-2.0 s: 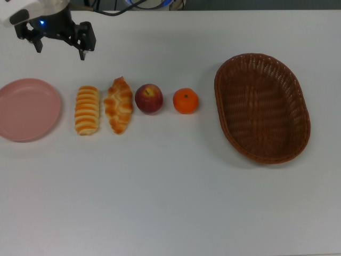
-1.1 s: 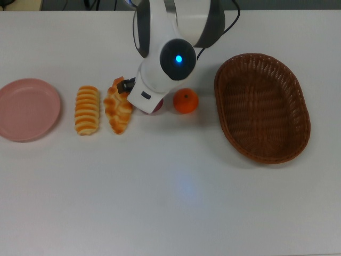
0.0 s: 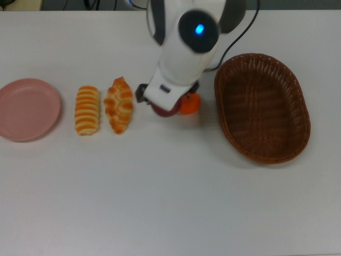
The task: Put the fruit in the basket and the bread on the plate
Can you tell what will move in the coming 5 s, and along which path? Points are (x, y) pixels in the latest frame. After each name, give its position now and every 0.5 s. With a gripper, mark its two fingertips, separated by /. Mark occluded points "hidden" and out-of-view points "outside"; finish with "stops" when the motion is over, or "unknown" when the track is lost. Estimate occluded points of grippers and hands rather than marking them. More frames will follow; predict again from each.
red apple: (166, 102) (241, 92) (253, 91) (262, 102) (274, 86) (268, 101) (267, 98) stops
braided golden bread: (119, 105) (119, 105) (119, 105) (119, 105) (119, 105) (119, 105) (119, 105) (116, 105) (115, 106) (96, 102) (42, 104)
gripper: (147, 103)/(176, 98) (230, 87)/(255, 79) (238, 92)/(259, 84) (226, 94)/(251, 87) (168, 81)/(201, 80) (108, 93)/(139, 93) (104, 102)/(133, 101) (107, 105)/(123, 104) (113, 105)/(117, 105) (97, 101)/(103, 101) (29, 94)/(35, 95)

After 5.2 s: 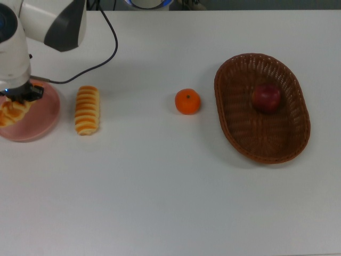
red apple: (266, 98) (266, 98) (266, 98) (266, 98) (267, 98) (269, 99) (257, 97) (236, 96) stops
braided golden bread: (18, 105) (23, 116) stops
orange: (188, 101) (188, 101) (188, 101) (188, 101) (188, 102) (188, 104) (187, 103) (186, 104) (190, 100) (215, 93) (259, 101)
brown wicker basket: (262, 108) (262, 108) (262, 108) (262, 108) (263, 109) (267, 109) (268, 106) (266, 103) stops
gripper: (16, 100)/(21, 101) (11, 104)/(35, 108) (66, 98)/(102, 100) (147, 91)/(177, 85) (178, 93)/(203, 83) (181, 106)/(207, 97) (177, 110)/(202, 101) (176, 110)/(197, 103) (181, 108)/(204, 102) (195, 96)/(220, 89) (251, 97)/(274, 88)

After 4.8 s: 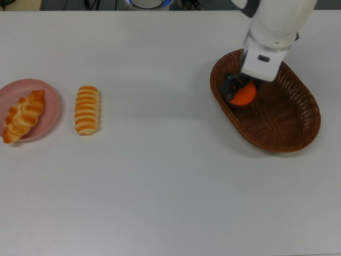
orange: (242, 92) (281, 113) (292, 110) stops
striped bread roll: (87, 110) (87, 110) (87, 110) (87, 110) (87, 110) (87, 110) (67, 102) (14, 91) (10, 97) (6, 102) (4, 103)
gripper: (231, 97)/(255, 88) (252, 101)/(277, 91) (214, 103)/(244, 97) (116, 92)/(149, 92) (78, 112)/(108, 113) (77, 114)/(96, 115) (63, 107)/(70, 108) (6, 93)/(13, 95) outside/(15, 105) outside/(24, 107) outside/(34, 107)

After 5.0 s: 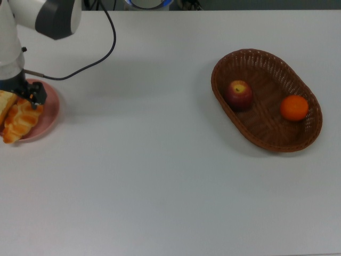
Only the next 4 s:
gripper: outside/(34, 107) (36, 81)/(75, 88) (43, 39)/(82, 46) (38, 35)/(77, 41) (26, 31)/(65, 35) (27, 29)/(67, 33) (25, 27)/(65, 29) (22, 26)/(61, 28) (14, 23)/(54, 26)

